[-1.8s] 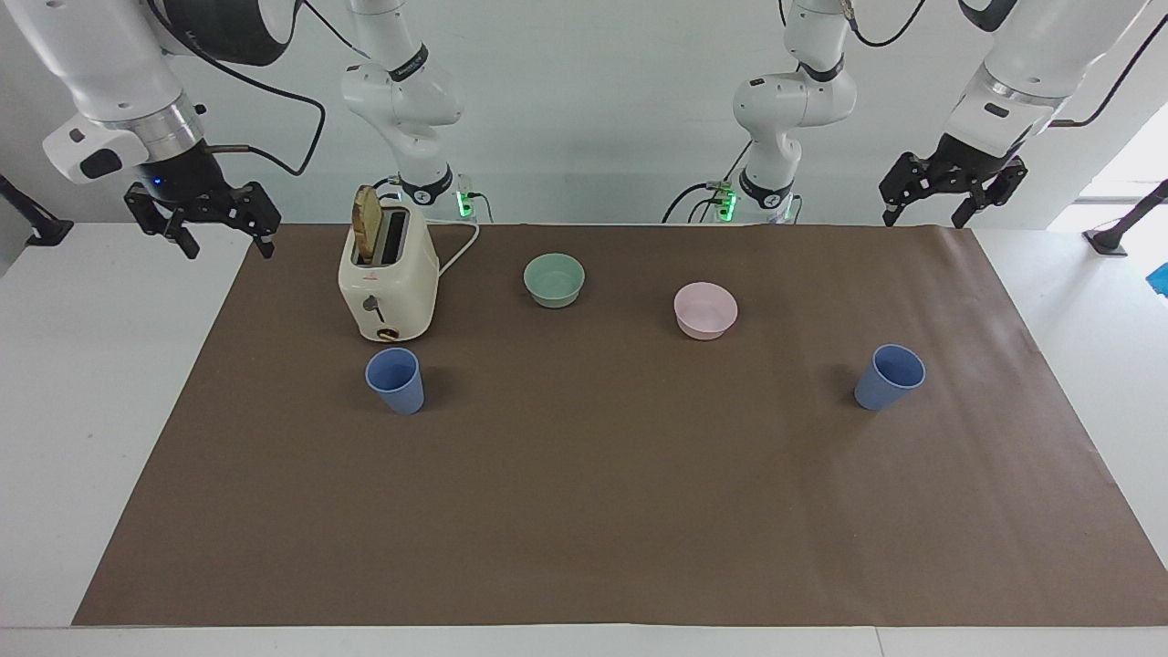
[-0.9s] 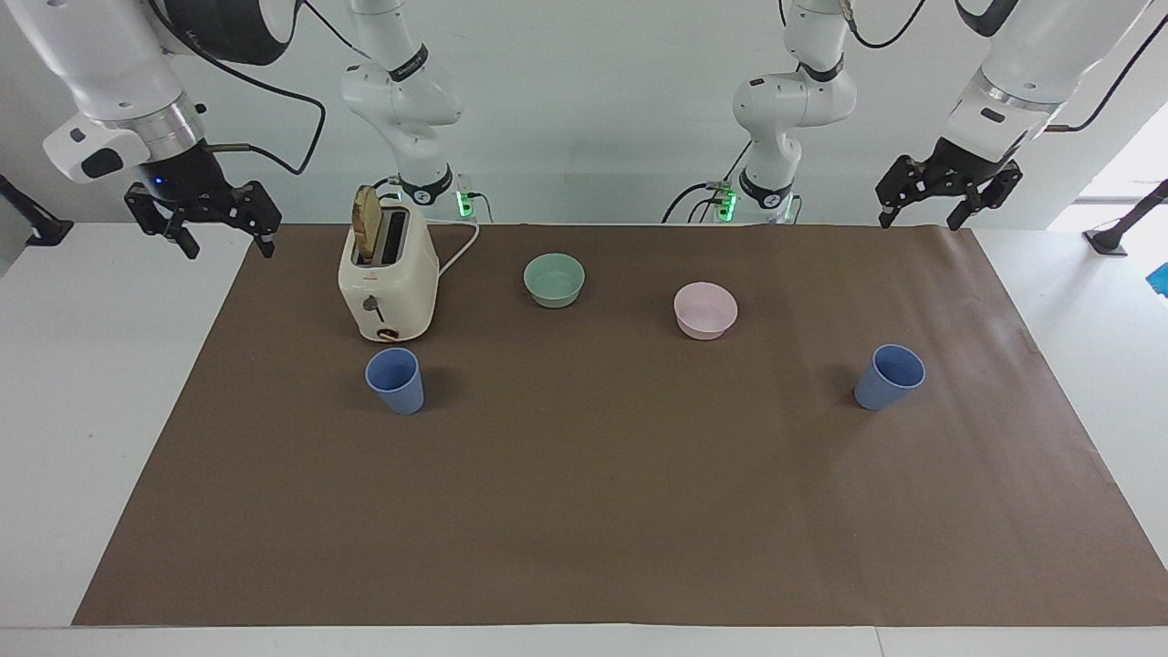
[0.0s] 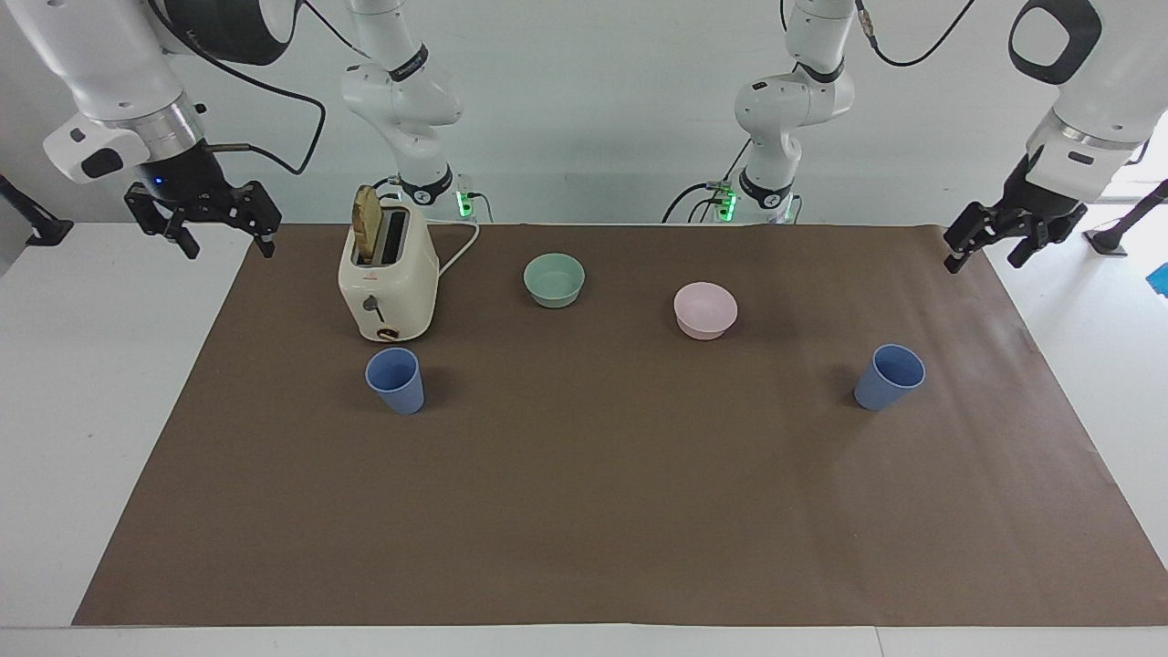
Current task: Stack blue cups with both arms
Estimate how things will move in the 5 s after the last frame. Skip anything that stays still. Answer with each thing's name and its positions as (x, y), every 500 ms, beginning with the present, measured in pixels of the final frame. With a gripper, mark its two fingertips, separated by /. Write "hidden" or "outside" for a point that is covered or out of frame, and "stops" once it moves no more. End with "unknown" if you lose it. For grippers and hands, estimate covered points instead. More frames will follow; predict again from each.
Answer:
blue cup: (891, 376) (891, 376) (891, 376) (890, 376) (889, 376) (899, 381) (864, 378) (745, 369) (653, 374) (642, 380) (638, 376)
robot's left gripper: (956, 269)/(1015, 263) (956, 343)/(1007, 335) (917, 367)/(963, 359) (903, 375)/(948, 368) (910, 377)/(936, 373) (926, 376)/(929, 375) (895, 368)/(898, 367) (767, 360)/(769, 360) (674, 368)/(677, 367) (662, 374)/(664, 373) (659, 372)/(661, 372)

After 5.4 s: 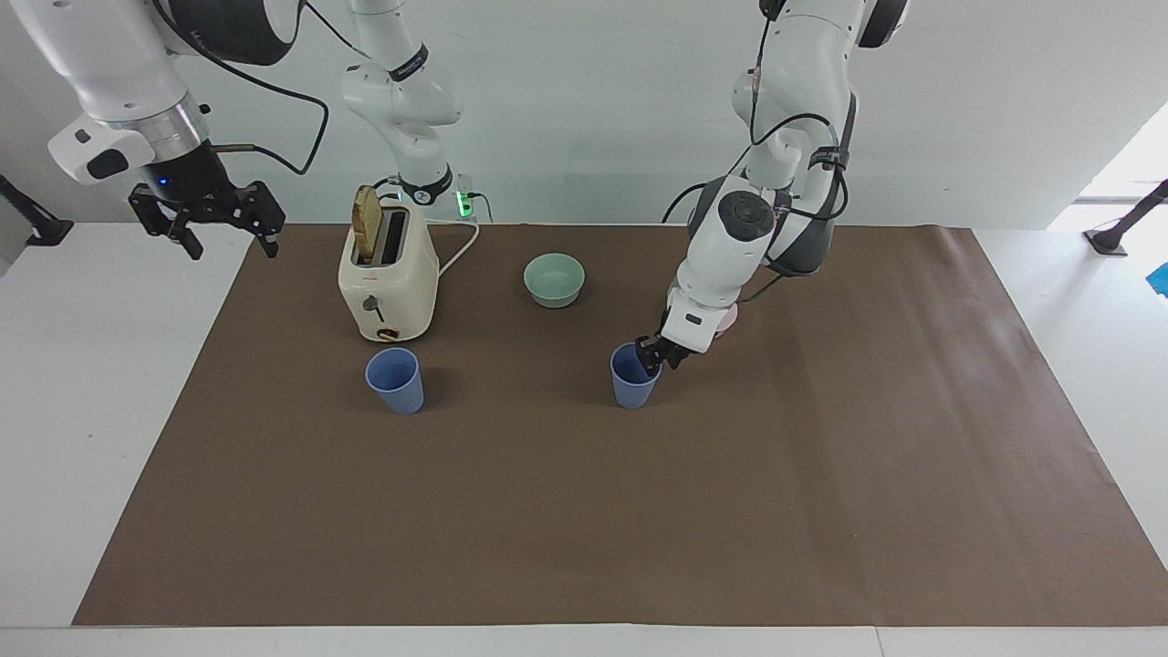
blue cup: (396, 380) (396, 380) (396, 380) (396, 380) (396, 380) (396, 380) (396, 380) (396, 380) (396, 381) (410, 374) (512, 351)
robot's left gripper: (650, 374)/(679, 365) (737, 354)/(786, 343) (812, 316)/(868, 318) (848, 270)/(911, 273) (868, 234)/(933, 238) (881, 227)/(947, 230) (883, 224)/(949, 227) stops
robot's right gripper: (201, 255)/(271, 253) (211, 260)/(280, 257) (245, 293)/(312, 287) (283, 364)/(344, 357) (315, 385)/(372, 376) (336, 384)/(390, 373) (344, 387)/(396, 376) (368, 387)/(380, 384) (371, 386)/(374, 386) (393, 370)/(396, 370) (491, 347)/(494, 347)

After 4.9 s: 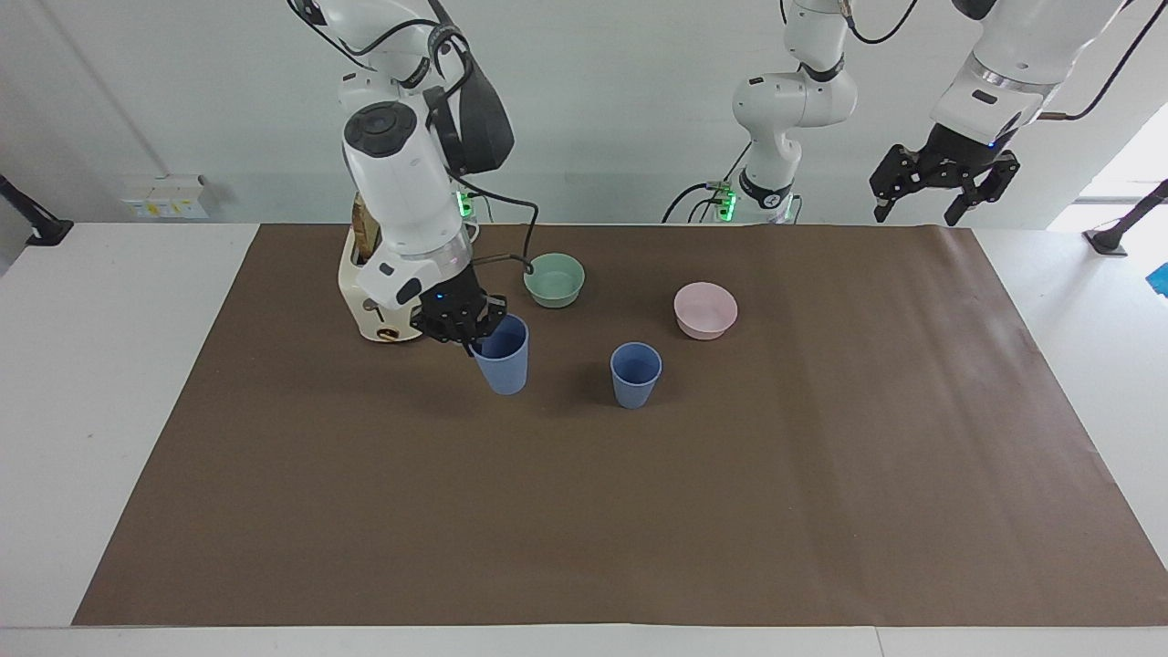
blue cup: (500, 354) (563, 338) (618, 325) (632, 338) (635, 343) (640, 340) (637, 345) (635, 361) stops
robot's right gripper: (473, 352)/(476, 351) (555, 328)/(559, 328) (597, 318)/(600, 317) (605, 342)/(608, 341) (607, 343)/(610, 343) (614, 342)/(617, 341) (610, 345)/(613, 344) (607, 357)/(611, 356) (589, 361)/(628, 354) (536, 374)/(592, 367) (419, 371)/(480, 366)

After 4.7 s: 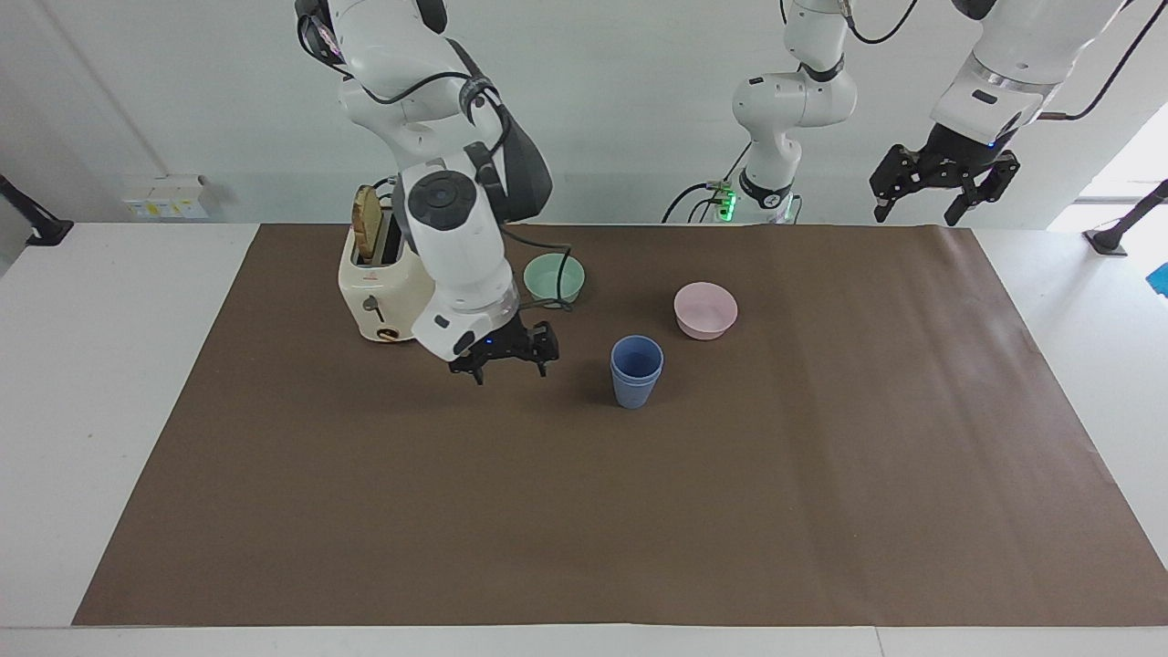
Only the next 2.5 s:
robot's right gripper: (487, 379)/(545, 372) (386, 362)/(447, 359) (300, 331)/(363, 334) (268, 305)/(334, 312) stops

